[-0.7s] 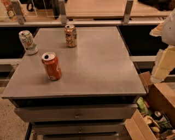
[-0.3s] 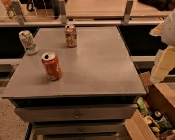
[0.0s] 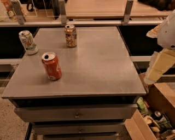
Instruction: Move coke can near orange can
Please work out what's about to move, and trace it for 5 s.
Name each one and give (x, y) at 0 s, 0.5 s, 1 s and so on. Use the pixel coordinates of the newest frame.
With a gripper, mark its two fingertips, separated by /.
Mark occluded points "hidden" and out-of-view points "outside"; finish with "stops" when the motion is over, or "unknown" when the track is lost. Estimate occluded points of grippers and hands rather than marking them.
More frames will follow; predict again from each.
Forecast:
robot gripper with beige fingers: (147, 82)/(147, 35) (128, 84)/(134, 39) (114, 84)/(125, 41) (104, 83)/(117, 42) (96, 81)/(109, 44) (84, 81)/(99, 45) (73, 80)/(89, 45) (63, 80)/(79, 45) (56, 81)/(72, 47) (52, 83)/(66, 49) (49, 83)/(63, 49)

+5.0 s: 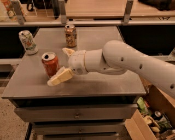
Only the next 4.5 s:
red coke can: (52, 66) (52, 66) (52, 66) (49, 68) (53, 65) (59, 58) (64, 51) (69, 43) (72, 42) (74, 43)
robot gripper with beige fingers: (49, 83)/(63, 49) (46, 83)/(59, 51) (42, 83)/(54, 52) (42, 75)/(50, 57) (47, 69)/(55, 54) (53, 62)/(62, 49) (58, 54)/(67, 42) (63, 46)/(72, 35) (66, 44)/(75, 34) (66, 48)/(79, 33)

